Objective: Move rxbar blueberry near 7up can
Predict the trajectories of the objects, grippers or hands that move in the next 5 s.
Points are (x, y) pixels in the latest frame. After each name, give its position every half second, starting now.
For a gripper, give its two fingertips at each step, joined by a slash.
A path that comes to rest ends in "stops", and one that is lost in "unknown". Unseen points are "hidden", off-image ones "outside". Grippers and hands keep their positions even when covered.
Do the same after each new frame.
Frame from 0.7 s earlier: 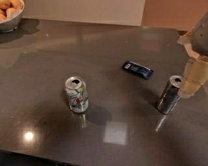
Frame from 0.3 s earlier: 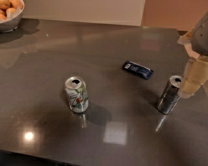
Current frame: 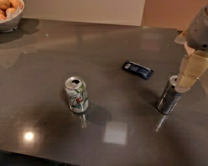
blue rxbar blueberry bar: (138, 70) (138, 70) (138, 70) (138, 70) (138, 70) (138, 70) (137, 69) (134, 70) (126, 73) (118, 77) (111, 86)
robot gripper: (179, 90)/(176, 41) (164, 79)/(166, 40) (153, 78)/(158, 44) (146, 81)/(153, 50) (141, 84)/(148, 56) (139, 83)/(145, 59) (140, 79)/(143, 63) (139, 76)/(140, 67) (132, 79)/(133, 69) (126, 84)/(127, 73) (120, 92)/(120, 82)

